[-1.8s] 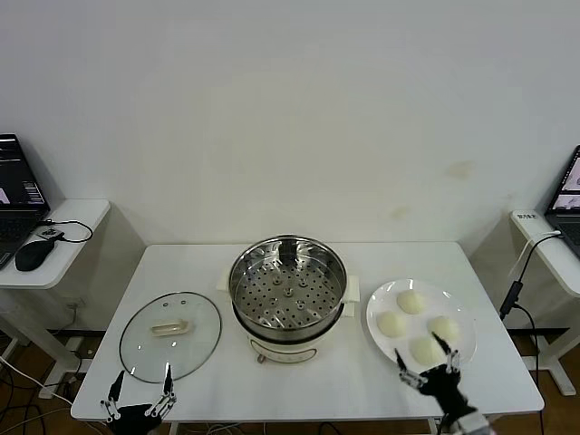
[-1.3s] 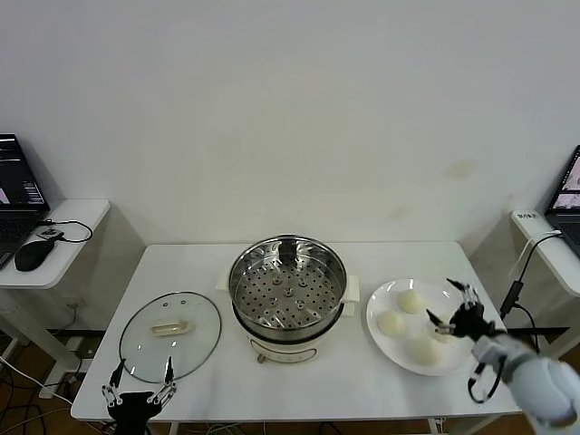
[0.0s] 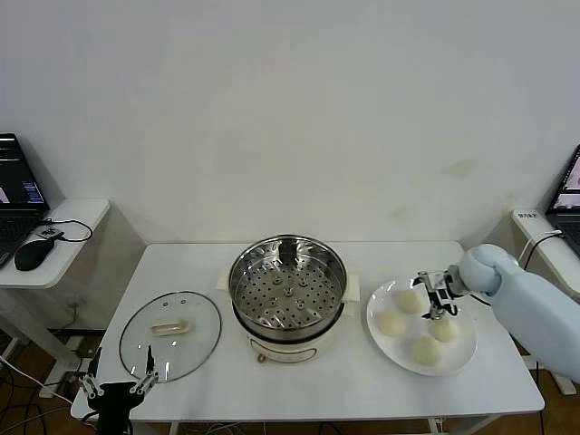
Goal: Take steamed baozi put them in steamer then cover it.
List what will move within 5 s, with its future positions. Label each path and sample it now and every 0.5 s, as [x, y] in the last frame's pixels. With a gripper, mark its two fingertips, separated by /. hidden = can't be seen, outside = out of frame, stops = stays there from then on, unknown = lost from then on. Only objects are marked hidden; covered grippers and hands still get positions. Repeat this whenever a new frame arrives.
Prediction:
white baozi: [411, 302] [411, 302] [412, 300] [410, 282] [381, 245] [335, 230] [315, 243] [296, 257] [285, 265] stops
robot's left gripper: [99, 348]/[147, 346] [95, 348]/[143, 346] [93, 348]/[142, 345] [94, 342]/[143, 340] [95, 337]/[144, 334] [94, 334]/[144, 331] [91, 333]/[141, 330] [89, 332]/[139, 328] [92, 329]/[142, 326] [95, 325]/[145, 323] [91, 322]/[141, 321]
robot's right gripper: [411, 290]/[419, 319] [409, 290]/[416, 315] [411, 292]/[416, 312] [411, 268]/[416, 289] [362, 218]/[370, 241] [296, 236]/[312, 255] [278, 256]/[297, 270] [274, 259]/[300, 273] [291, 240]/[315, 265] [365, 246]/[380, 279] [405, 288]/[417, 322]

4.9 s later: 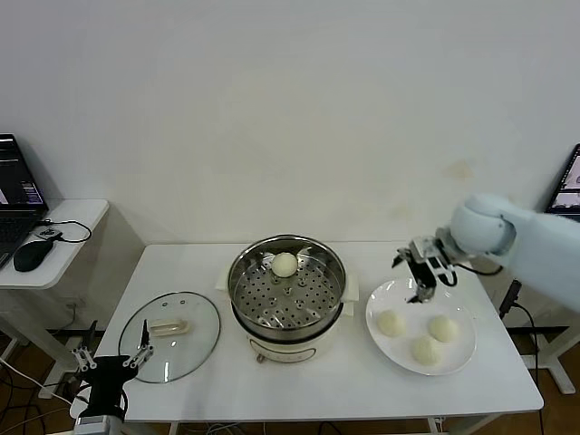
white baozi: [391, 324] [391, 324] [391, 324] [391, 323] [399, 303] [368, 279] [310, 262] [270, 273] [257, 286] stops
robot's left gripper: [93, 322]/[143, 320] [85, 324]/[135, 322] [80, 326]/[131, 323] [82, 326]/[132, 324] [81, 323]/[131, 320] [79, 316]/[130, 313] [66, 315]/[118, 311] [61, 313]/[114, 310] [60, 314]/[113, 310] [61, 313]/[114, 309] [69, 316]/[121, 314]
robot's right gripper: [402, 281]/[414, 315] [403, 308]/[414, 340] [389, 312]/[399, 343] [390, 315]/[397, 339] [400, 291]/[406, 315] [368, 243]/[373, 269] [298, 250]/[302, 276] [264, 267]/[265, 292] [257, 270]/[258, 302] [304, 249]/[311, 282] [396, 278]/[411, 312]

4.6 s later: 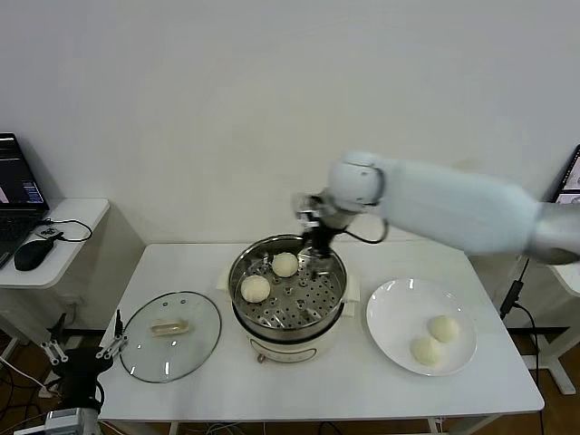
white baozi: [426, 351] [426, 351] [426, 351] [427, 348] [428, 343] [427, 329] [389, 272] [327, 260] [295, 282] [285, 306] [286, 308]
robot's left gripper: [62, 314]/[115, 310] [71, 317]/[123, 314] [70, 322]/[122, 319] [68, 324]/[120, 321] [68, 324]/[120, 321] [66, 321]/[118, 318] [67, 318]/[119, 315] [60, 322]/[113, 318] [53, 323]/[107, 319] stops
robot's right gripper: [322, 251]/[331, 284] [408, 287]/[424, 321] [429, 327]/[446, 362] [424, 336]/[438, 369] [422, 340]/[432, 365] [424, 316]/[432, 340] [382, 246]/[389, 271] [307, 253]/[320, 275] [277, 288]/[296, 306] [274, 306]/[297, 320] [275, 292]/[306, 313]

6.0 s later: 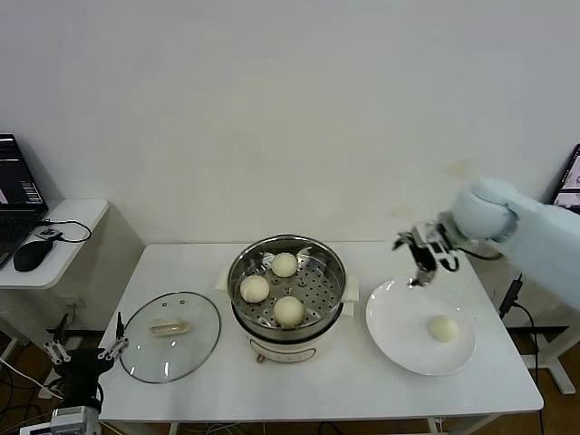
white baozi: [443, 329] [443, 329] [443, 328] [444, 327] [405, 302] [366, 276] [327, 251] [322, 264] [316, 276] [313, 284] [313, 284]
robot's right gripper: [402, 258]/[414, 291] [444, 298]/[453, 331] [447, 313]/[456, 345] [442, 317]/[448, 342] [440, 304]/[445, 328] [393, 243]/[397, 268] [326, 241]/[329, 267] [315, 264]/[317, 289] [315, 267]/[316, 297] [313, 240]/[308, 274] [322, 219]/[302, 249]

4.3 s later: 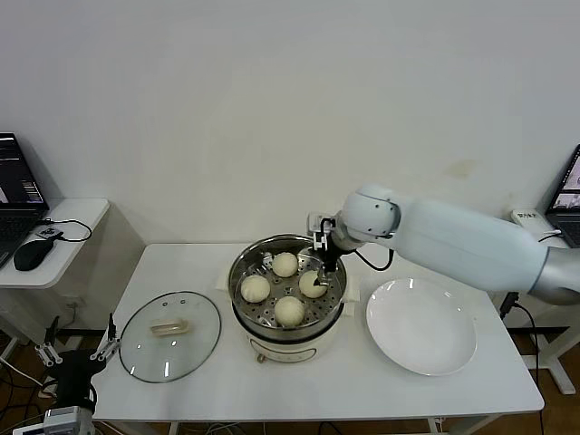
glass lid with cream handle: [170, 336] [170, 336] [170, 336] [170, 336] [170, 336] [170, 336] [170, 336] [170, 336] [157, 329] [135, 316] [153, 298]
robot's left gripper: [55, 317]/[108, 314] [63, 316]/[115, 314] [76, 312]/[125, 314] [91, 309]/[127, 324] [127, 317]/[141, 338] [152, 311]/[160, 332] [158, 300]/[165, 321] [161, 297]/[168, 315] [164, 303]/[166, 308] [141, 289]/[142, 291] [126, 261]/[128, 263]
robot's right gripper: [315, 252]/[314, 285] [314, 224]/[301, 257] [357, 223]/[328, 246] [446, 282]/[409, 289] [507, 330]/[464, 327] [522, 351]/[477, 346] [523, 358]/[477, 352] [515, 361]/[471, 355] [508, 360]/[465, 355] [495, 357]/[452, 356] [481, 353]/[439, 354]

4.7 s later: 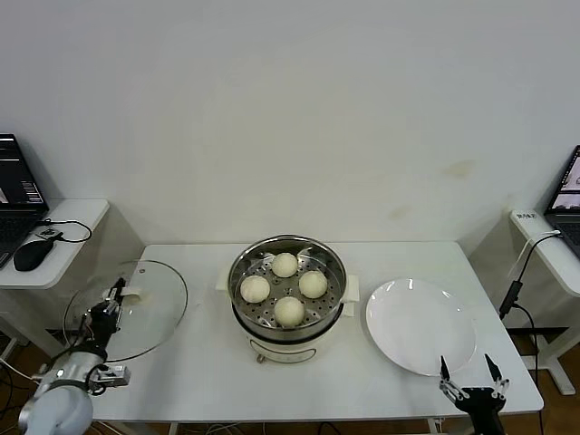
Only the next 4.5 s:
glass lid with cream handle: [126, 311] [170, 290] [215, 269] [253, 273] [283, 277] [287, 281] stops
robot's left gripper: [125, 280]/[126, 282] [146, 251]/[148, 253] [208, 235]/[209, 237] [259, 233]/[260, 235] [285, 240]/[285, 242] [288, 246]/[288, 248] [290, 247]/[290, 250] [281, 243]/[283, 262] [221, 266]/[247, 292] [156, 323]/[199, 331]
robot's right gripper: [489, 357]/[446, 356] [476, 352]/[434, 354] [462, 354]/[422, 358] [454, 356]/[415, 361] [451, 358]/[412, 364] [449, 360]/[411, 366] [448, 360]/[411, 366] [447, 361]/[409, 368] [442, 361]/[404, 369] [433, 361]/[396, 371]

